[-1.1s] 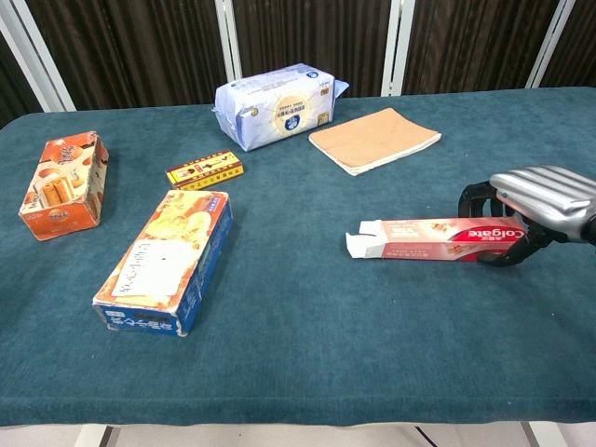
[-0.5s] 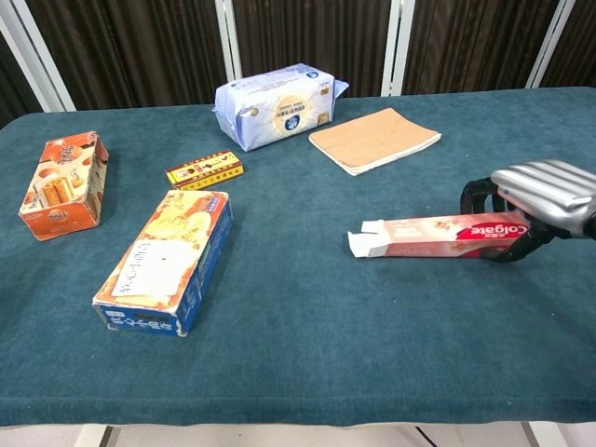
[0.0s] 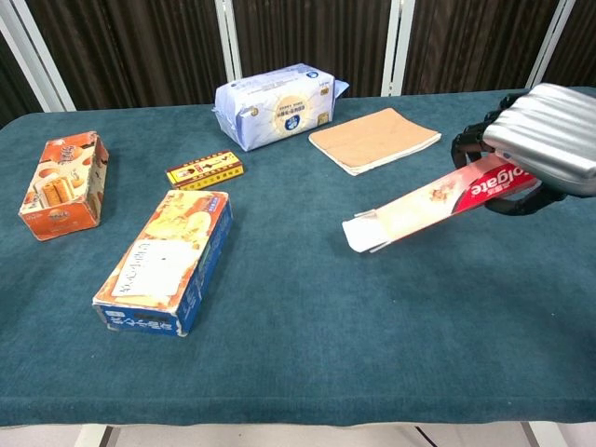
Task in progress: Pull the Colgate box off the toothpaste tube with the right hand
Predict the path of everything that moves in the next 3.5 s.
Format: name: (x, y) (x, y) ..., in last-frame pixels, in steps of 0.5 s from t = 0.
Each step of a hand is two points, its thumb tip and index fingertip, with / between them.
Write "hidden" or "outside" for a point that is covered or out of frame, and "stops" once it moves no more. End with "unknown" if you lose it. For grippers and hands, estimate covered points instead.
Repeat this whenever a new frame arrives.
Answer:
pink Colgate box: (447, 197) (447, 172) (500, 105) (482, 146) (446, 252) (449, 291) stops
pink toothpaste tube: hidden (401, 202) (395, 197) (406, 222) stops
five-fingered robot hand: (487, 204)/(462, 170) (496, 160)/(451, 133) (548, 110)/(514, 64) (536, 163)/(512, 113) (498, 262)/(466, 216) (537, 251)/(497, 169) (575, 206)/(535, 85) outside

